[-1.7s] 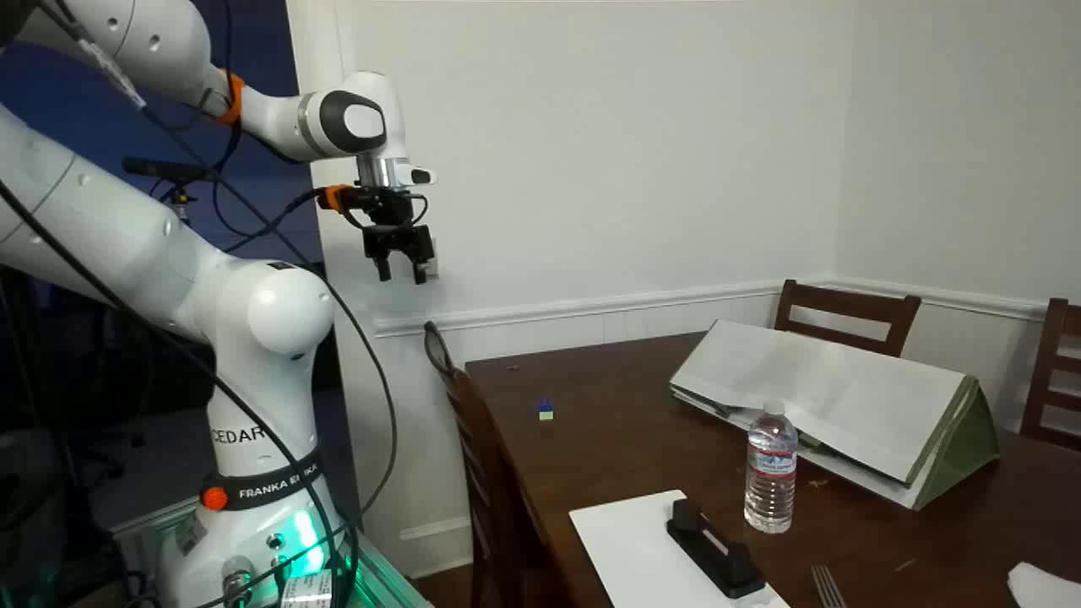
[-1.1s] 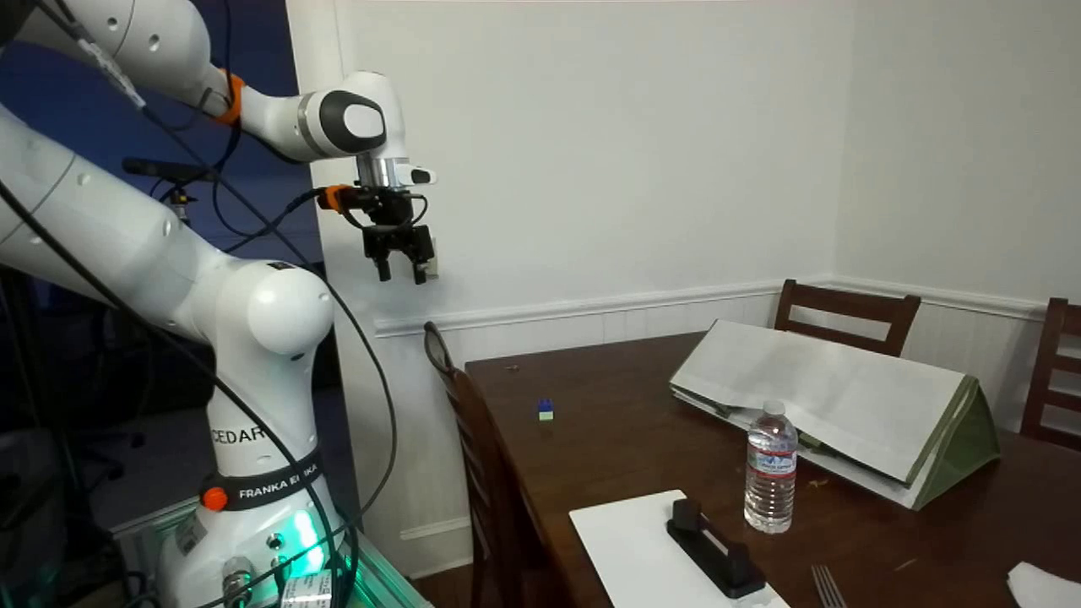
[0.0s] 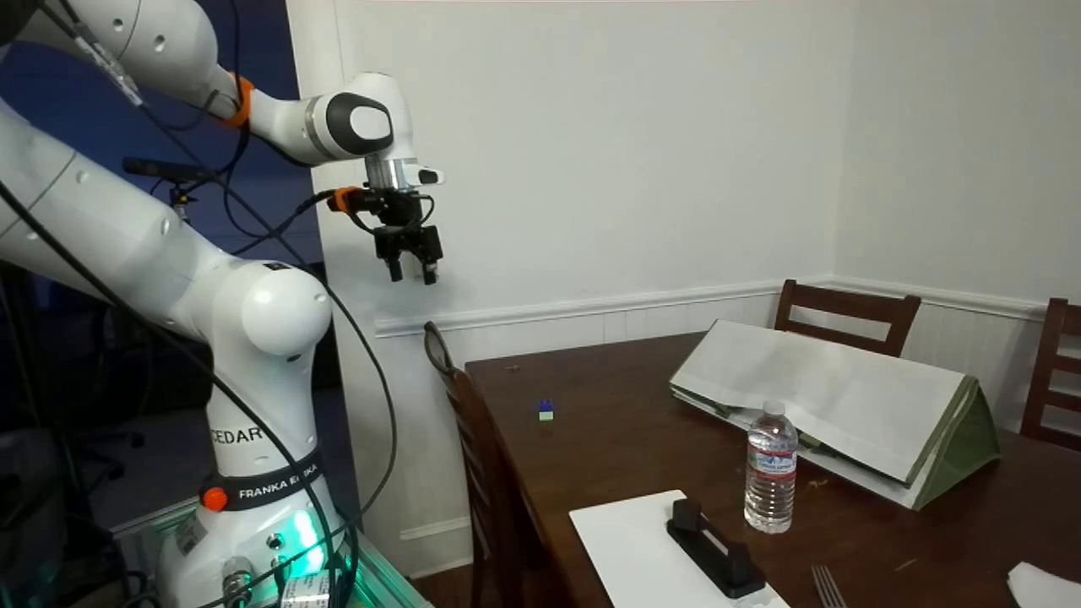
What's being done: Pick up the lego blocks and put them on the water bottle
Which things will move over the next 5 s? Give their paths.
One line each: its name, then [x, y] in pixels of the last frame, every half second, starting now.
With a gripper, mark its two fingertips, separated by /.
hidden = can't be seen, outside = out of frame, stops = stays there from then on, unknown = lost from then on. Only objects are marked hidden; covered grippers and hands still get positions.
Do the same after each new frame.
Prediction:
blue and green lego blocks: [546, 410] [546, 410] [546, 410] [546, 410] [546, 410] [546, 410] [546, 410] [546, 410] [547, 409] [566, 393] [610, 356]
gripper: [431, 283]/[400, 280] [480, 304]/[460, 301] [502, 326]/[497, 315] [509, 338]/[508, 324] [514, 356]/[514, 343] [529, 384]/[532, 370] [536, 398]/[542, 383] [539, 410]/[542, 395] [544, 415]/[545, 405] [558, 403]/[558, 397] [607, 361]/[609, 356]

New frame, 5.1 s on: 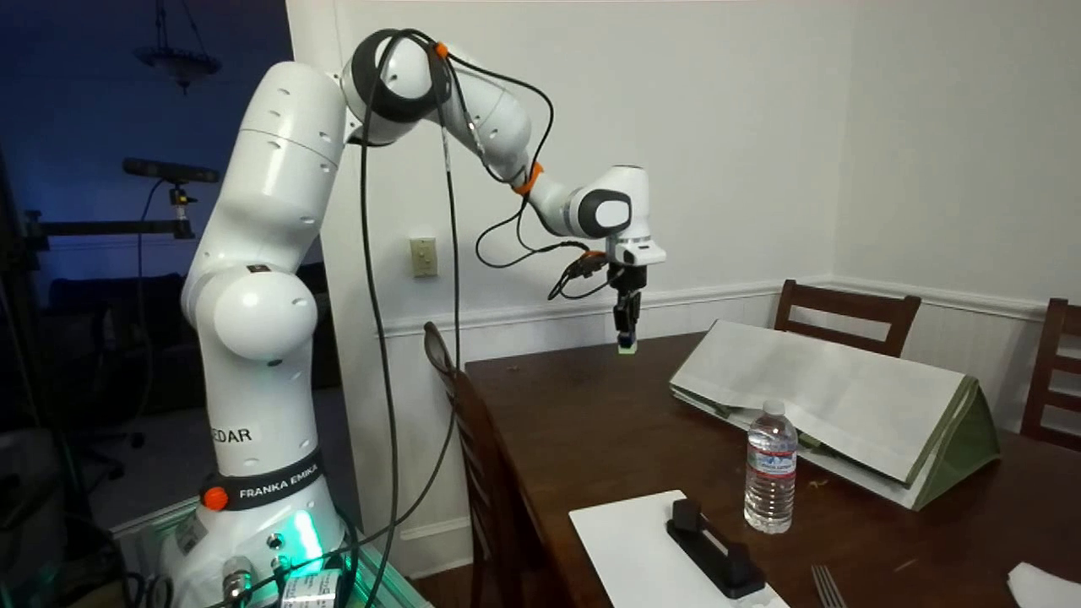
blue and green lego blocks: [627, 343] [684, 324] [701, 329] [716, 338] [746, 363] [769, 381] [776, 389] [776, 391] [777, 390] [786, 381] [787, 380]
gripper: [625, 348]/[628, 343] [681, 327]/[690, 322] [710, 342]/[726, 337] [709, 343]/[724, 338] [737, 369]/[753, 364] [762, 389]/[780, 384] [768, 398]/[785, 393] [766, 398]/[784, 393] [764, 397]/[784, 392] [752, 395]/[796, 385] [751, 394]/[798, 383]

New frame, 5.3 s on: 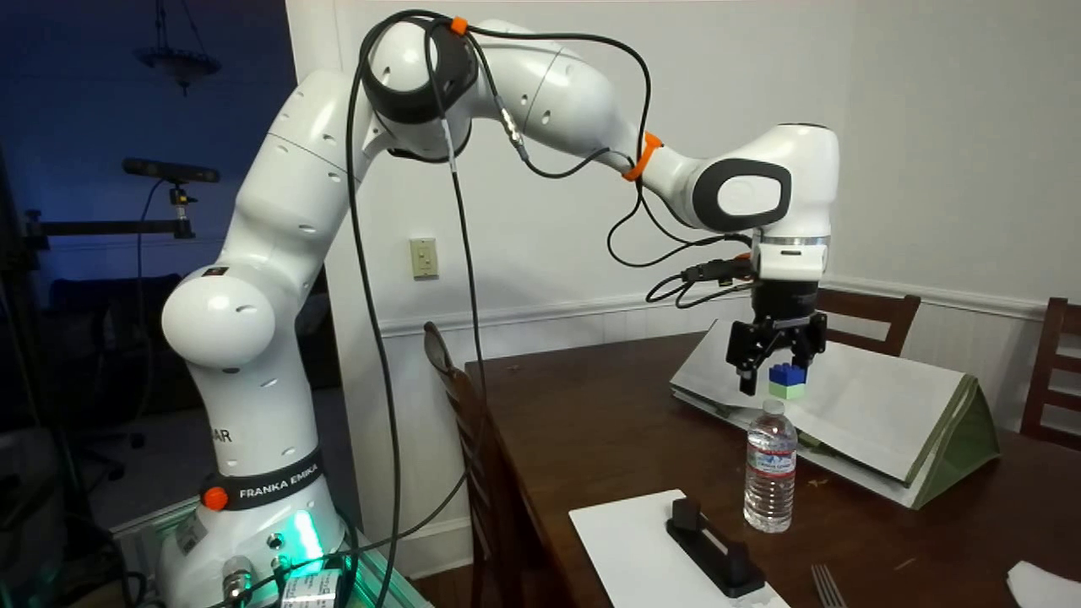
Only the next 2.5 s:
gripper: [750, 394]/[797, 384] [746, 396]/[793, 388] [743, 400]/[790, 392] [742, 402]/[787, 394] [743, 398]/[787, 389] [744, 374]/[779, 362]

